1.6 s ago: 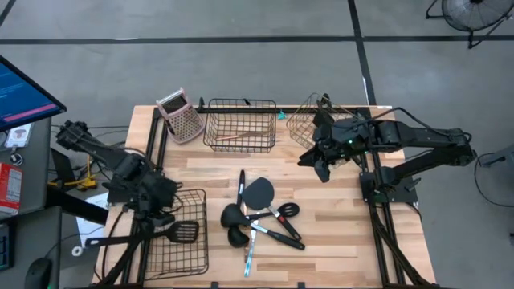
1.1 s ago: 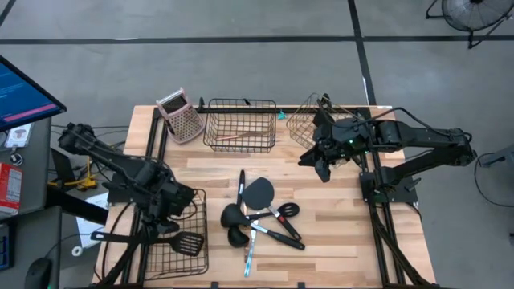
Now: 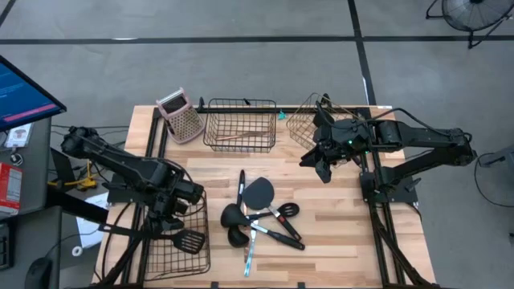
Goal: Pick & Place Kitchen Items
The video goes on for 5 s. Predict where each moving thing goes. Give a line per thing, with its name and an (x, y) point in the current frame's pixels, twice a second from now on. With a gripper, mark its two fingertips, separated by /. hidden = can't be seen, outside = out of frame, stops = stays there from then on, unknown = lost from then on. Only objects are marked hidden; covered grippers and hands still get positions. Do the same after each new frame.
black slotted spatula: (157, 236) (158, 241) stops
robot's left gripper: (154, 240)/(154, 240) (152, 238)/(153, 240) (140, 237)/(144, 241) (167, 218)/(171, 216) (224, 158)/(220, 158) (239, 157)/(237, 159) (245, 155)/(243, 161) (245, 156)/(244, 164) (222, 148)/(215, 156) (177, 130)/(165, 141) (177, 140)/(165, 150)
robot's right gripper: (300, 164)/(301, 159) (300, 164)/(301, 159) (300, 164)/(301, 159) (300, 167)/(302, 161) (301, 168)/(302, 163) (303, 178)/(304, 172) (306, 189)/(309, 181) (301, 191)/(305, 183) (289, 202)/(293, 194) (277, 216)/(282, 206) (275, 223)/(281, 213)

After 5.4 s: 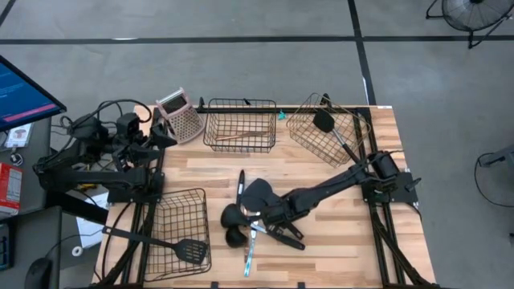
wide grey turner with black and red handle: (269, 206) (268, 209) (268, 209) (267, 209) (267, 209) (268, 208) (269, 207) (267, 194) (266, 177) (279, 155) (305, 133)
robot's left gripper: (178, 143)/(167, 153) (179, 143)/(168, 153) (185, 150)/(176, 159) (189, 152)/(181, 161) stops
robot's right gripper: (279, 220)/(282, 216) (278, 207)/(278, 207) (278, 194)/(278, 193) (273, 209)/(280, 200) (275, 215)/(282, 204) (276, 223)/(282, 213) (280, 218)/(282, 213) (275, 208)/(278, 204) (274, 194)/(276, 190) (280, 178)/(279, 174) (299, 147)/(299, 144)

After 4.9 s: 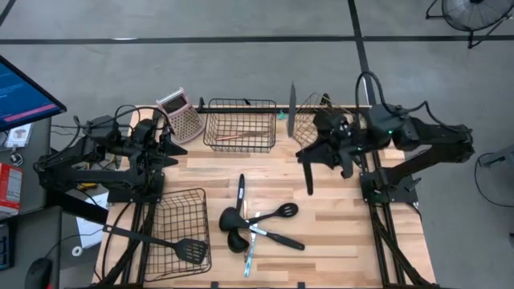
wide grey turner with black and red handle: (300, 138) (328, 115) (335, 122) (330, 124) (328, 133) stops
robot's left gripper: (188, 153)/(180, 161) (190, 149)/(184, 157) (197, 150)/(192, 158) (200, 151)/(195, 158) (200, 152)/(196, 159) (200, 181)/(195, 188) (176, 232)/(170, 241) (164, 237)/(158, 250) (163, 235)/(158, 249) (161, 235)/(158, 246) (158, 240)/(157, 242)
robot's right gripper: (297, 156)/(296, 152) (323, 129)/(327, 127) (339, 134)/(343, 132) (336, 133)/(340, 131) (337, 135)/(344, 131) (332, 126)/(342, 120) (338, 133)/(346, 128) (334, 141)/(341, 136) (330, 146)/(336, 141) stops

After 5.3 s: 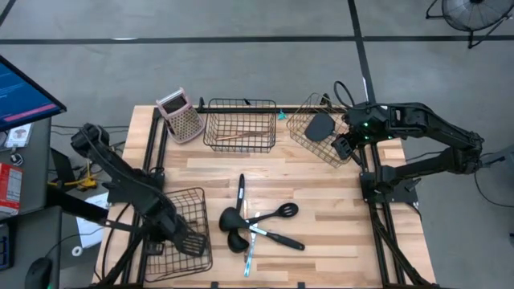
black slotted spatula: (157, 234) (153, 229) (149, 225) (147, 226) (155, 225) (169, 213) (191, 187) (213, 161) (222, 156) (246, 154) (280, 150)
robot's left gripper: (157, 240)/(156, 242) (155, 235)/(155, 237) (151, 233)/(152, 234) (148, 236)/(148, 237) (155, 240)/(154, 241) (190, 210)/(189, 210) (211, 154)/(211, 155) (223, 154)/(223, 155) (229, 156)/(229, 156) (232, 156)/(232, 156) (229, 160)/(231, 165)
robot's right gripper: (332, 144)/(337, 139) (332, 144)/(337, 139) (332, 144)/(337, 139) (332, 144)/(337, 140) (332, 144)/(337, 140) (326, 140)/(331, 136) (279, 138)/(284, 133) (233, 134)/(238, 128) (231, 132)/(235, 125) (236, 130)/(236, 130) (281, 126)/(281, 126)

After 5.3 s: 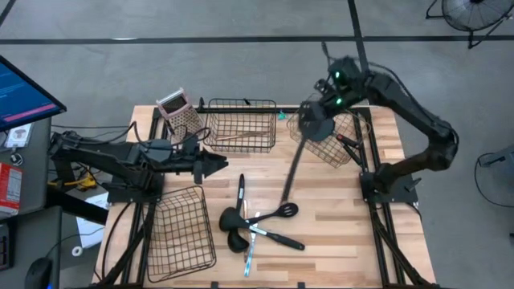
black slotted spatula: (301, 148) (318, 145) (320, 140) (325, 139) stops
robot's left gripper: (227, 157)/(228, 162) (226, 159)/(227, 164) (226, 161)/(227, 165) (226, 161)/(227, 165) (226, 161)/(227, 165) (230, 172)/(230, 179) (244, 197)/(241, 211) (247, 205)/(242, 220) (250, 208)/(246, 222) (250, 212)/(246, 226) (248, 219)/(242, 233)
robot's right gripper: (302, 121)/(302, 121) (316, 116)/(316, 116) (320, 113)/(320, 113) (328, 112)/(331, 111) (323, 102)/(329, 100) (333, 114)/(338, 111) (345, 135)/(349, 132) (324, 176)/(328, 170) (327, 195)/(330, 189) (328, 205)/(332, 199) (327, 208)/(330, 202)

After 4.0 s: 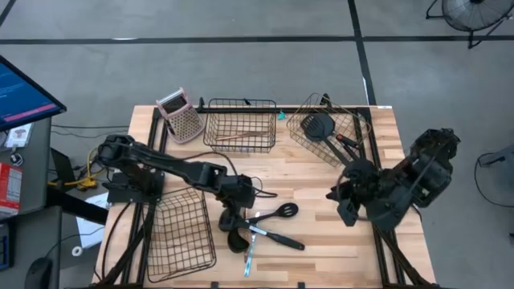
black ladle with steel neck: (257, 230) (256, 229) (255, 229) (254, 226) (252, 212) (251, 178) (193, 163) (135, 148) (176, 138) (194, 167) (194, 194)
robot's left gripper: (250, 208)/(246, 222) (250, 212)/(246, 226) (248, 219)/(242, 233) (243, 218)/(240, 226) (247, 210)/(246, 212) (243, 182)/(243, 184) (181, 176)/(179, 178) (116, 157)/(110, 159) (186, 143)/(186, 144) (197, 177)/(198, 178) (193, 204)/(194, 206)
robot's right gripper: (327, 195)/(330, 189) (328, 205)/(332, 199) (327, 208)/(330, 202) (327, 208)/(330, 202) (327, 208)/(330, 202) (326, 205)/(329, 199) (324, 201)/(328, 195) (321, 194)/(325, 188) stops

